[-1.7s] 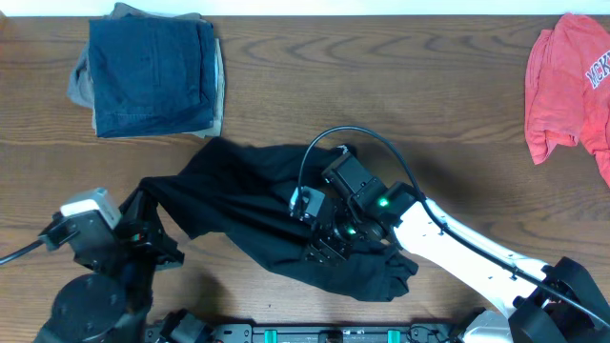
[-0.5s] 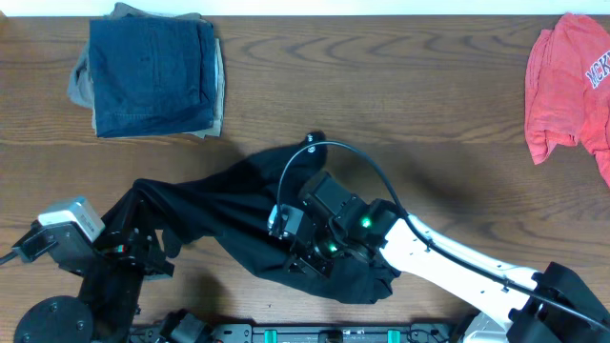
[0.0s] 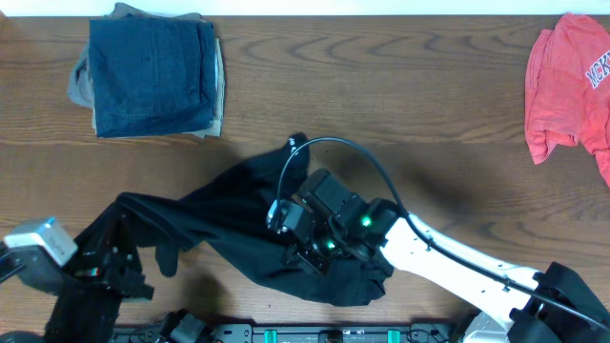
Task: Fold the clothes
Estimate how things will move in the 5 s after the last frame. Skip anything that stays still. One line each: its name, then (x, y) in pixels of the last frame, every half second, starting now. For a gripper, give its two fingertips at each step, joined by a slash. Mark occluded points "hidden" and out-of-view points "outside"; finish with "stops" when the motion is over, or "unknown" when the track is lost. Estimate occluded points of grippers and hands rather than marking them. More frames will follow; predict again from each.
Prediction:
black t-shirt: (250, 227) (257, 227) (264, 227) (268, 227) (269, 228) (270, 229) (270, 229) (270, 229) (270, 228) (279, 224) (315, 210)
robot's left gripper: (123, 201)/(124, 201) (105, 219)/(107, 219) (134, 228)/(135, 228) (156, 241)/(157, 241) (159, 249)/(160, 249) (159, 250)/(161, 250) (160, 250)/(161, 250) (159, 250)/(161, 250) (159, 250)/(161, 250) (176, 230)/(177, 230) (205, 207)/(206, 207)
robot's right gripper: (283, 263)/(283, 263) (339, 180)/(339, 180) (367, 167)/(370, 165) (353, 191)/(387, 185) (365, 192)/(410, 191) (376, 210)/(400, 212) (371, 211)/(388, 213) (377, 214)/(385, 215) (388, 219)/(388, 219) (413, 184)/(413, 184) (539, 143)/(539, 143)

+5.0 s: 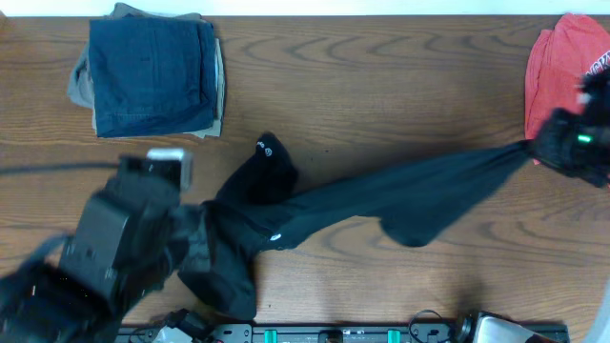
black t-shirt: (315, 210) (354, 145) (392, 80) (398, 49) (371, 123) (366, 132) (363, 160) (363, 176) (360, 193) stops
robot's left gripper: (205, 207)/(206, 207) (226, 148)/(228, 148) outside outside (220, 97)/(221, 97) (197, 115)/(199, 115) (221, 218)/(222, 218) (220, 242)/(221, 242) (205, 240)/(241, 239) (242, 175)/(245, 175) (255, 178)/(256, 178)
robot's right gripper: (539, 143)/(539, 143) (593, 127)/(593, 127) (598, 28)/(598, 28) outside (558, 124)/(558, 124) (555, 145)/(555, 145) (559, 169)/(559, 169) (539, 215)/(544, 219) (521, 194)/(556, 220) (531, 191)/(533, 193) (483, 180)/(483, 180)

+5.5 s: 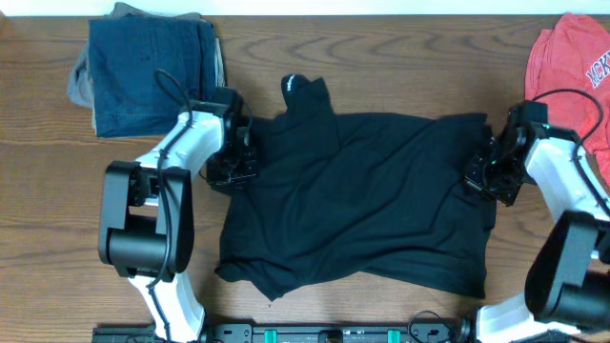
black t-shirt: (360, 193) (353, 195) (353, 195) (353, 195) (353, 195) (350, 195) (341, 195) (319, 196) stops
robot's left gripper: (245, 187)/(245, 187) (214, 195)/(215, 195) (186, 195)/(187, 194) (246, 135)/(247, 135) (264, 144)/(265, 143) (250, 148)/(251, 148) (227, 153)/(227, 152) (192, 165)/(193, 165) (183, 160)/(211, 149) (186, 171)/(220, 158) (186, 173)/(220, 159)
robot's right gripper: (468, 192)/(468, 192) (470, 198)/(470, 198) (476, 199)/(476, 199) (469, 192)/(469, 192) (454, 191)/(454, 191) (456, 193)/(456, 193) (457, 195)/(457, 195) (471, 194)/(471, 194) (446, 150)/(448, 151) (416, 126)/(419, 126) (420, 129)/(420, 129)

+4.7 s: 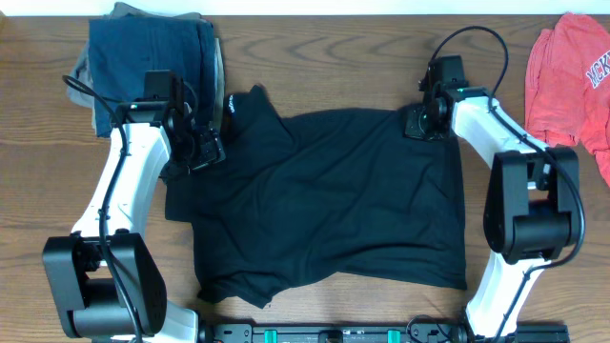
black t-shirt: (319, 196) (319, 196) (355, 189) (370, 187) stops
robot's left gripper: (186, 171)/(220, 158) (186, 173)/(220, 159) (182, 175)/(224, 158) (183, 177)/(226, 160) (183, 181)/(226, 164) stops
robot's right gripper: (414, 130)/(414, 130) (428, 127)/(428, 127) (491, 133)/(491, 133) (508, 101)/(508, 101) (467, 133)/(467, 133) (483, 216)/(483, 216) (485, 246)/(486, 247) (484, 249)/(484, 249) (523, 246)/(523, 246) (518, 192)/(530, 208) (495, 178)/(509, 192)

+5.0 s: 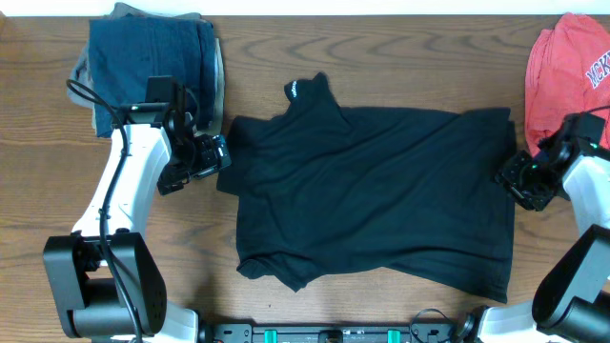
robot's right gripper: (495, 178)/(509, 192) (489, 190)/(499, 200) (493, 194)/(496, 197) (502, 204)/(502, 204) (520, 206)/(523, 209) (503, 199)/(522, 215) (507, 175)/(523, 188) (509, 167)/(517, 174) (504, 172)/(512, 179) (507, 173)/(511, 177) (509, 175)/(509, 175)

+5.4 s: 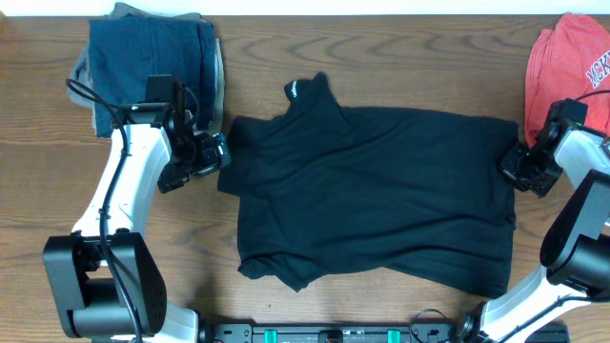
robot's left gripper: (183, 181)/(226, 164) (183, 181)/(226, 164) (183, 181)/(226, 164) (211, 173)/(215, 171) (270, 170)/(271, 170) (276, 177)/(277, 177) (236, 194)/(237, 193) (209, 203)/(209, 203) (241, 155)/(242, 155) (278, 148)/(278, 148) (264, 151)/(265, 151)
robot's right gripper: (511, 181)/(511, 181) (517, 179)/(517, 179) (524, 172)/(525, 173) (483, 179)/(483, 179) (451, 173)/(454, 175) (446, 173)/(449, 174) (442, 178)/(445, 179) (440, 184)/(443, 186) (440, 183)/(442, 184) (434, 182)/(436, 183) (434, 184)/(436, 184)

